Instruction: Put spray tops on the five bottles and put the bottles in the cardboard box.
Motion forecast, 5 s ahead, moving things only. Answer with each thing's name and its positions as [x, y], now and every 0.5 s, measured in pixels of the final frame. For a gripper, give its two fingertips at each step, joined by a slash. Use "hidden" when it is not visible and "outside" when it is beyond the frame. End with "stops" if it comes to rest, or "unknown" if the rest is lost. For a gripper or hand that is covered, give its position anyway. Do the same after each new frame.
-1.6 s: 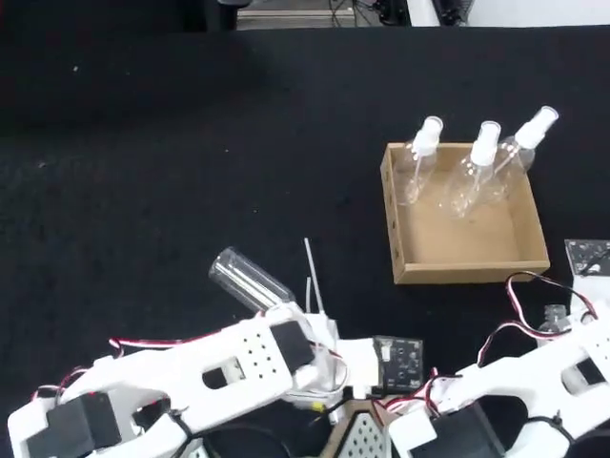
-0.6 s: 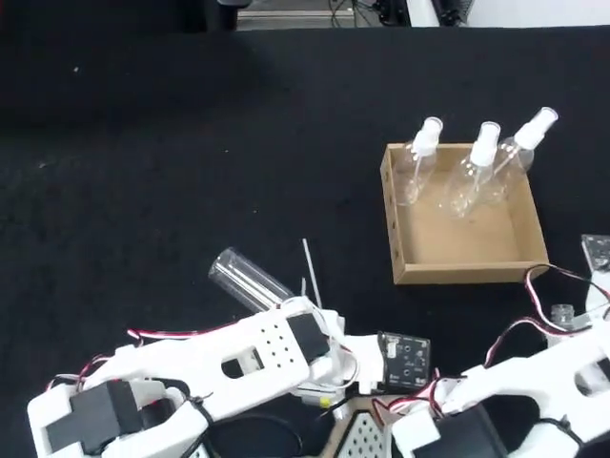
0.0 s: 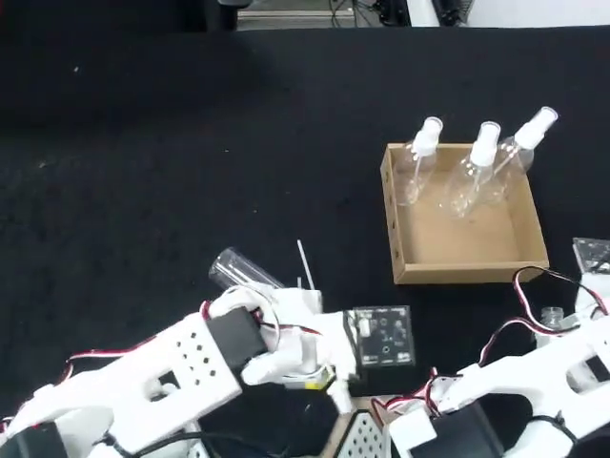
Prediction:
white spray top with dip tube: [326, 363] [325, 361] [326, 359] [333, 341] [340, 315] [342, 310] [342, 310] [342, 310] [342, 310] [338, 313] [331, 316]
white spray top with dip tube: [319, 309] [319, 309] [322, 308] [326, 296] [329, 279] [331, 274] [331, 274] [334, 270] [327, 261] [322, 252] [322, 252]
left gripper: [315, 348]/[318, 382] [319, 352]/[324, 389] [328, 351]/[335, 389] [335, 331]/[347, 365] [335, 315]/[349, 346] [342, 322]/[352, 359] [343, 322]/[352, 359] [350, 317]/[358, 354] [343, 306]/[349, 341] [344, 310]/[347, 340] [356, 307]/[359, 330]

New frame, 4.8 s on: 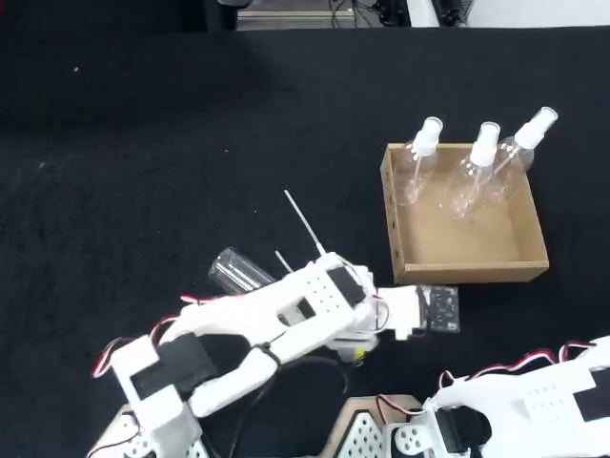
white spray top with dip tube: [331, 316] hidden hidden hidden hidden [161, 78] [161, 54] [164, 58] [165, 68] [172, 72] [179, 89]
clear plastic bottle: hidden hidden hidden hidden hidden [415, 177] [338, 174] [311, 191] [295, 200] [297, 199] [301, 204]
left gripper: [355, 328]/[356, 351] [359, 276]/[362, 299] [364, 224]/[368, 247] [337, 141]/[349, 160] [234, 88]/[257, 97] [160, 35]/[194, 36] [140, 3]/[176, 1] [138, 9]/[170, 2] [137, 26]/[171, 13] [138, 42]/[178, 27] [144, 69]/[191, 56]
right gripper: outside outside outside outside outside [389, 175]/[435, 169] [306, 174]/[353, 164] [280, 189]/[327, 176] [266, 195]/[310, 177] [267, 193]/[311, 173] [270, 197]/[315, 177]

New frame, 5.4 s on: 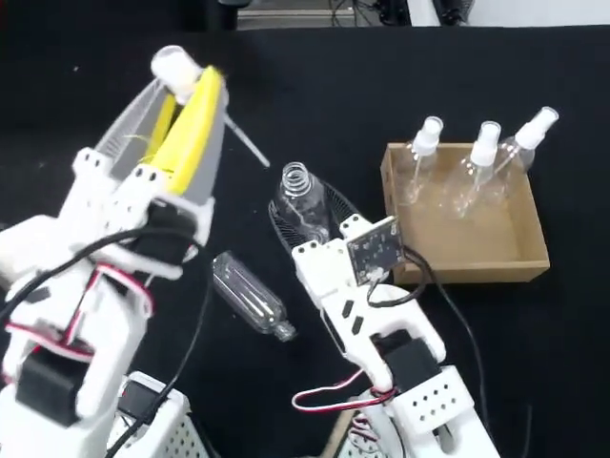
white spray top with dip tube: [196, 94] [235, 102] [267, 113] [282, 147] [293, 179] [296, 185] [322, 176] [474, 175] hidden hidden hidden
clear plastic bottle: [304, 206] [304, 206] [304, 206] [304, 207] [304, 207] [304, 207] [329, 206] [473, 217] hidden hidden hidden
left gripper: [162, 77]/[213, 67] [204, 81]/[253, 78] [241, 87]/[288, 91] [260, 122]/[304, 124] [228, 114]/[282, 116] [231, 107]/[288, 116] [213, 114]/[270, 123] [190, 159]/[239, 159] [203, 192]/[247, 192] [212, 201]/[254, 203] [213, 203]/[254, 205]
right gripper: [273, 199]/[317, 179] [273, 199]/[317, 179] [273, 199]/[317, 179] [273, 199]/[317, 179] [273, 199]/[317, 179] [273, 199]/[317, 179] [297, 194]/[346, 179] [439, 197]/[495, 198] outside outside outside

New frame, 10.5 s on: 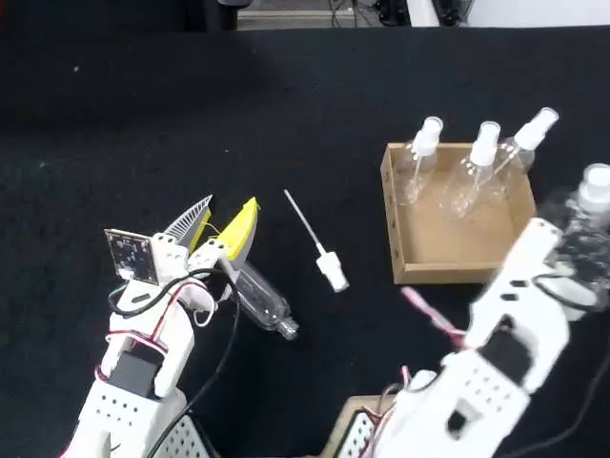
white spray top with dip tube: [591, 200] [491, 196] [441, 190] [435, 175] [438, 166] [432, 186] [431, 196] [429, 203] [427, 208] [429, 211] [430, 222]
clear plastic bottle: [578, 228] [484, 216] [439, 208] [434, 199] [436, 192] [429, 210] [428, 218] [426, 224] [423, 230] [423, 231] [423, 236]
right gripper: [561, 190]/[605, 212] [463, 181]/[510, 189] [414, 177]/[463, 177] [408, 173]/[457, 170] [412, 171]/[459, 169] [407, 187]/[452, 187] [405, 192]/[449, 196] [403, 198]/[447, 203] [400, 204]/[445, 209] [401, 205]/[449, 211] [401, 212]/[451, 219]

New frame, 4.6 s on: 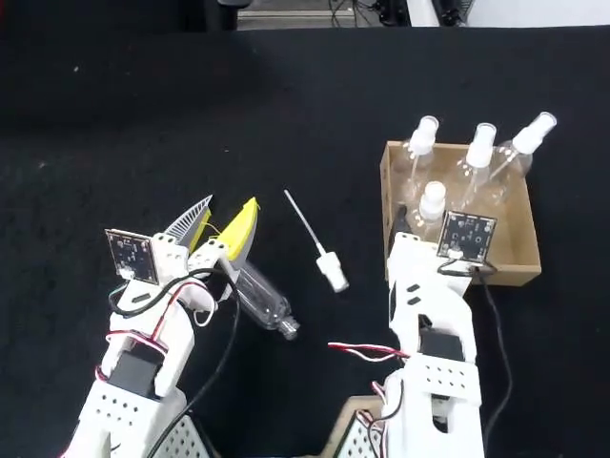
white spray top with dip tube: [429, 212] [431, 224] [431, 223] [432, 222] [432, 222] [433, 223] [433, 223] hidden hidden hidden hidden
left gripper: [212, 195]/[254, 198] [212, 195]/[254, 198] [212, 195]/[254, 198] [212, 195]/[254, 198] [212, 195]/[254, 198] [212, 195]/[254, 198] [212, 195]/[254, 198] [195, 195]/[232, 194] [173, 195]/[203, 190] [134, 196]/[161, 182] [82, 198]/[110, 172]
right gripper: [401, 205]/[450, 212] [401, 214]/[452, 220] [402, 214]/[452, 220] [402, 214]/[453, 220] [402, 214]/[453, 220] [401, 227]/[453, 230] [406, 218]/[459, 222] [401, 231]/[453, 230] [393, 252]/[444, 243] [355, 270]/[401, 255] [297, 287]/[335, 266]

